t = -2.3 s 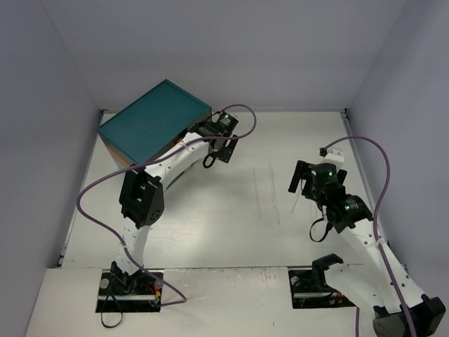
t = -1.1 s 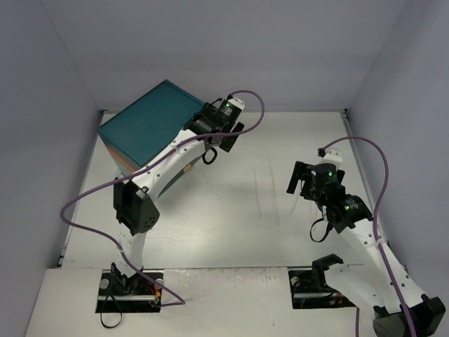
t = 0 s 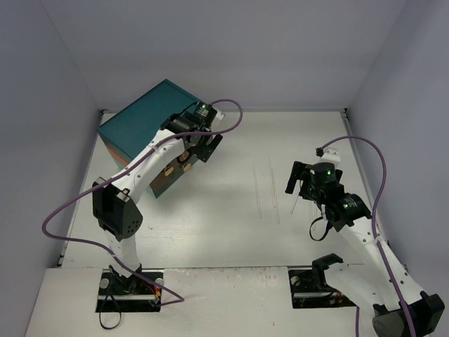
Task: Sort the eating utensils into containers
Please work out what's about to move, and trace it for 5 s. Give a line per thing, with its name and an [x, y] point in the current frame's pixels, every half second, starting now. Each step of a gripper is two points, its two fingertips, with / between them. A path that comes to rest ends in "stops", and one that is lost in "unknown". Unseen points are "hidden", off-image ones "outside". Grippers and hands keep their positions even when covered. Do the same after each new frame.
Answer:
clear drawer with gold knob: [160, 130] [160, 130] [166, 134] [174, 139] [177, 141] [186, 148] [192, 153] stops
white chopstick: [257, 192] [257, 192] [257, 192] [257, 192] [257, 192] [257, 192] [257, 192] [257, 192] [257, 192] [266, 188] [244, 129]
robot's left gripper: [180, 142]/[201, 156] [183, 144]/[204, 158] [196, 149]/[217, 165] [191, 138]/[214, 153] [197, 148]/[219, 162] [208, 155]/[230, 168] [210, 155]/[233, 168] [147, 127]/[177, 132] [89, 153]/[128, 151] [66, 172]/[107, 166] [76, 183]/[114, 178]
robot's right gripper: [289, 182]/[316, 187] [289, 183]/[316, 188] [288, 183]/[315, 189] [288, 184]/[314, 189] [288, 183]/[315, 189] [288, 183]/[315, 189] [281, 190]/[306, 193] [258, 191]/[272, 191] [252, 194]/[260, 194] [261, 189]/[262, 189] [252, 121]/[253, 122]

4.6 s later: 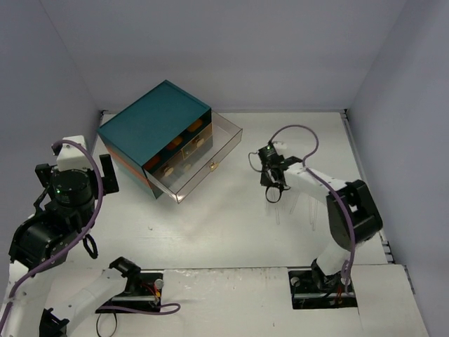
white chopstick: [267, 187] [239, 115] [221, 137] [203, 159] [201, 162] stops
white chopstick: [300, 190] [300, 190] [300, 190] [300, 190] [300, 190] [300, 190] [270, 158] [232, 117] [191, 145] [189, 167] [189, 166]
robot's left gripper: [68, 174]/[107, 168] [77, 183]/[115, 179] [81, 183]/[118, 178] [87, 180]/[123, 176] [95, 177]/[130, 175] [96, 177]/[132, 175] [97, 177]/[133, 175] [97, 174]/[133, 173] [95, 176]/[130, 173] [93, 177]/[129, 174] [98, 176]/[134, 174]
robot's right gripper: [267, 182]/[268, 182] [238, 119]/[239, 119] [193, 138]/[203, 143] [256, 128]/[273, 135] [295, 176]/[307, 182] [296, 192]/[301, 195] [295, 186]/[296, 186] [244, 116]/[245, 116] [186, 139]/[193, 141] [239, 134]/[251, 137] [307, 182]/[318, 188]

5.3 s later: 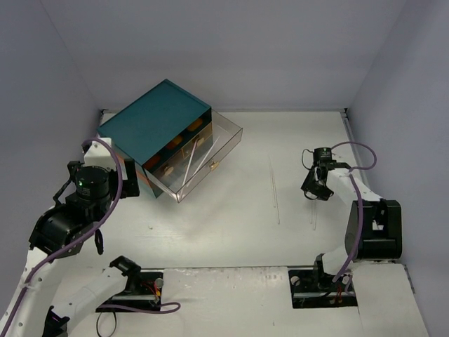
white chopstick: [311, 199] [311, 198] [289, 195] [233, 114] [191, 151] [196, 164] stops
white chopstick: [316, 204] [318, 204] [319, 204] [319, 204] [319, 204] [319, 204] [319, 204] [319, 204] [313, 198] [273, 139] [194, 135]
robot's right gripper: [307, 193]/[317, 197] [308, 196]/[314, 199] [289, 191]/[290, 191] [233, 115]/[234, 116] [190, 139]/[196, 141] [261, 136]/[276, 144] [319, 187]/[333, 197] [312, 203]/[323, 211] [308, 199]/[309, 199] [268, 139]/[269, 139] [188, 138]/[191, 139]

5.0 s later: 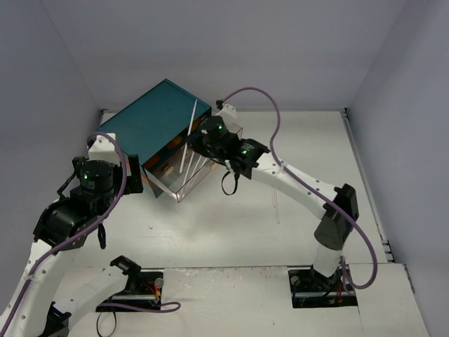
white chopstick: [189, 136] [185, 162] stops
white chopstick: [276, 197] [276, 197] [276, 197] [276, 197] [280, 195] [269, 168] [225, 113] [189, 161] stops
robot's right gripper: [188, 138]/[191, 139] [210, 136]/[222, 139] [269, 174]/[281, 176] [272, 209]/[280, 210] [280, 208]/[282, 208] [286, 187]/[287, 188] [222, 128]/[224, 128] [185, 147]/[196, 150] [257, 132]/[273, 138] [266, 181]/[280, 183] [266, 182]/[267, 182]

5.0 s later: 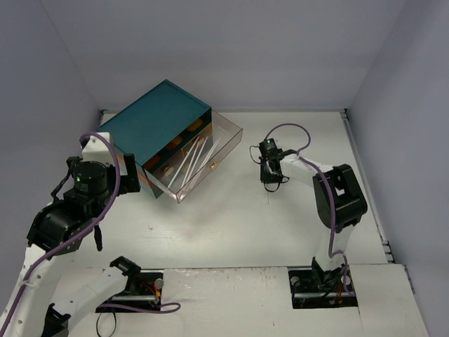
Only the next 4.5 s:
clear drawer with gold knob: [192, 153] [192, 153] [192, 153] [192, 153] [192, 153] [192, 153] [174, 140] [163, 132] stops
white chopstick: [201, 164] [201, 164] [201, 164] [201, 164] [201, 164] hidden hidden hidden [168, 141] [168, 141]
white chopstick: [189, 166] [189, 166] [189, 166] [189, 166] [189, 166] hidden hidden hidden [157, 143] [157, 143]
white chopstick: [195, 164] [195, 164] [195, 164] [195, 164] [195, 164] hidden hidden hidden [163, 140] [163, 140]
white chopstick: [190, 163] [190, 163] [190, 163] [190, 163] [190, 163] hidden hidden hidden [159, 140] [159, 140]
white chopstick: [266, 178] [273, 154] [220, 130] [189, 162] [187, 165] hidden hidden hidden [155, 142] [155, 142]
robot's left gripper: [99, 172]/[135, 170] [100, 171]/[136, 169] [103, 169]/[138, 167] [110, 168]/[145, 170] [173, 153]/[202, 165] [216, 164]/[242, 178] [201, 156]/[228, 166] [172, 142]/[198, 151] [166, 130]/[195, 138] [67, 124]/[111, 117]
robot's right gripper: [266, 182]/[267, 182] [274, 157]/[275, 157] [218, 128]/[219, 128] [191, 141]/[208, 148] [268, 121]/[293, 132] [312, 157]/[339, 169] [310, 164]/[337, 174] [306, 167]/[333, 176] [308, 153]/[336, 161] [341, 121]/[379, 129]

